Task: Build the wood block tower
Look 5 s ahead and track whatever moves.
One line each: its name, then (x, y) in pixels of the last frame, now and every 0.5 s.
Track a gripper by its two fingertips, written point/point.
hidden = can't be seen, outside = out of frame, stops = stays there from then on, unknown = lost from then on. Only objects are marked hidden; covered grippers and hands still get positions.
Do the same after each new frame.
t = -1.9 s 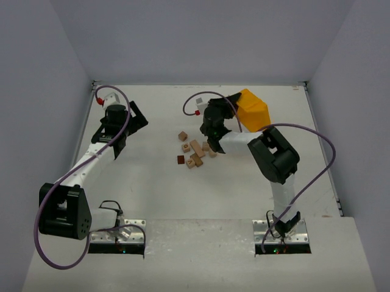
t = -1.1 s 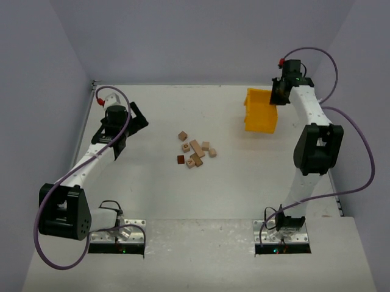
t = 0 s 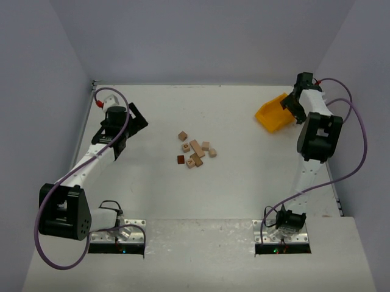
wooden cube with letter O: (186, 148) (186, 148) (186, 148) (186, 148) hidden hidden hidden (214, 185) (213, 183) hidden hidden
robot's left gripper: (125, 128)/(144, 119) (126, 132)/(144, 123) (126, 138)/(144, 129) (129, 137)/(146, 128) (129, 137)/(146, 128) (129, 137)/(146, 128) (130, 137)/(147, 128) (133, 137)/(150, 129) stops
robot's right gripper: (287, 108)/(297, 121) (244, 100)/(264, 103) (189, 146)/(207, 137) (177, 144)/(192, 136) (183, 148)/(192, 144) (183, 147)/(187, 145) (189, 146)/(192, 142) (214, 186)/(216, 181) (213, 188)/(214, 182) (214, 190)/(217, 177) (215, 187)/(218, 174)

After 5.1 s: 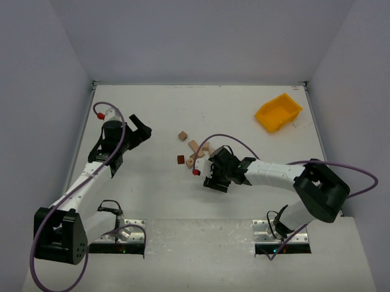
wooden cube with letter V: (190, 163) (190, 163) (190, 163) (190, 163) (190, 163) (190, 163) (190, 163) hidden hidden (197, 182) hidden
robot's left gripper: (133, 138)/(150, 129) (135, 138)/(153, 130) (179, 145)/(199, 145) (183, 160)/(204, 160) (179, 159)/(197, 158) (183, 159)/(197, 157) (183, 162)/(194, 160) (186, 161)/(191, 161) (189, 174)/(194, 174) (195, 180)/(200, 180) (199, 183)/(204, 183)
robot's right gripper: (216, 187)/(219, 174) (212, 182)/(219, 163) (243, 149)/(264, 150) (251, 153)/(272, 157) (252, 158)/(272, 161) (253, 157)/(274, 161) stops

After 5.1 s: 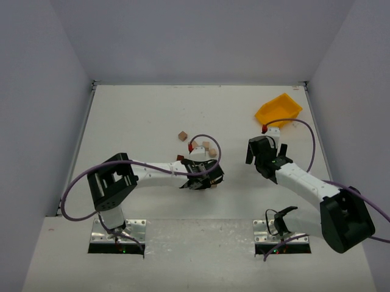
robot's left gripper: (199, 183)/(204, 183) (201, 182)/(206, 182) (200, 182)/(205, 182) (198, 183)/(207, 183) (204, 181)/(207, 181) (186, 189)/(186, 189) (196, 186)/(196, 186) (200, 184)/(200, 184) stops
robot's right gripper: (254, 156)/(275, 160) (254, 156)/(275, 161) (254, 156)/(275, 161) (253, 157)/(274, 161) (250, 158)/(271, 162) (243, 169)/(245, 169) (229, 181)/(231, 180) (224, 181)/(225, 181) (220, 182)/(221, 181) (218, 182)/(219, 182) (218, 183)/(218, 183)

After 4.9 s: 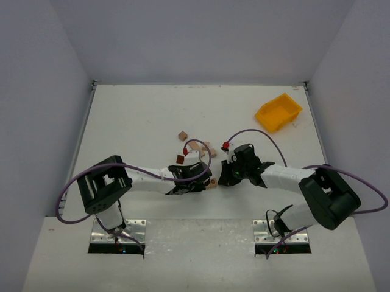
plain wooden cube: (183, 136) (183, 136) (183, 136) (183, 136) (183, 136) (183, 135) (184, 134) (185, 149) (188, 174) (189, 183) (189, 186)
robot's left gripper: (201, 185)/(201, 185) (195, 183)/(195, 183) (164, 148)/(185, 142) (175, 125)/(193, 130) (177, 131)/(191, 137) (181, 134)/(187, 138) (183, 134)/(187, 136) (183, 153)/(188, 153) (185, 181)/(188, 180) (189, 186)/(193, 185) (189, 189)/(193, 188)
robot's right gripper: (218, 183)/(219, 183) (221, 181)/(222, 180) (225, 162)/(244, 160) (229, 163)/(249, 161) (230, 163)/(250, 162) (230, 165)/(250, 164) (230, 165)/(250, 164) (230, 164)/(249, 163) (229, 164)/(249, 162) (229, 166)/(249, 165) (230, 168)/(250, 166)

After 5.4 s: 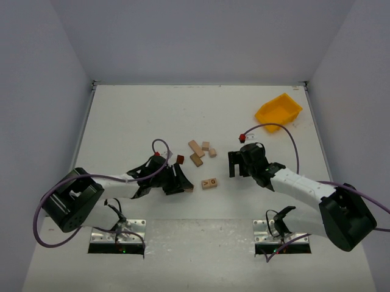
plain wooden cube: (189, 189) (190, 189) (185, 190) (188, 191) (191, 189) (193, 187) (194, 187) stops
robot's left gripper: (185, 189)/(192, 187) (181, 189)/(189, 186) (180, 189)/(181, 189) (184, 190)/(185, 190) (190, 185)/(190, 185) (192, 185)/(192, 184) (192, 183)/(192, 183) (188, 183)/(188, 183) (188, 189)/(188, 189) (192, 188)/(192, 188) (192, 187)/(192, 187)

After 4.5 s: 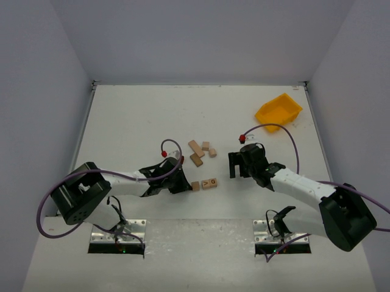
robot's left gripper: (191, 188)/(191, 188) (192, 187)/(192, 187) (193, 185)/(193, 185) (194, 185)/(194, 185) (192, 188)/(192, 188) (194, 189)/(194, 189) (195, 188)/(195, 188) (172, 158)/(191, 152) (140, 129)/(160, 119) (128, 137)/(147, 127) (130, 136)/(148, 126)
robot's right gripper: (231, 169)/(250, 168) (231, 169)/(250, 167) (231, 169)/(250, 168) (231, 170)/(250, 168) (231, 170)/(250, 168) (231, 169)/(250, 167) (231, 168)/(251, 167) (229, 166)/(249, 164) (204, 153)/(222, 144) (178, 146)/(193, 135) (186, 150)/(198, 141)

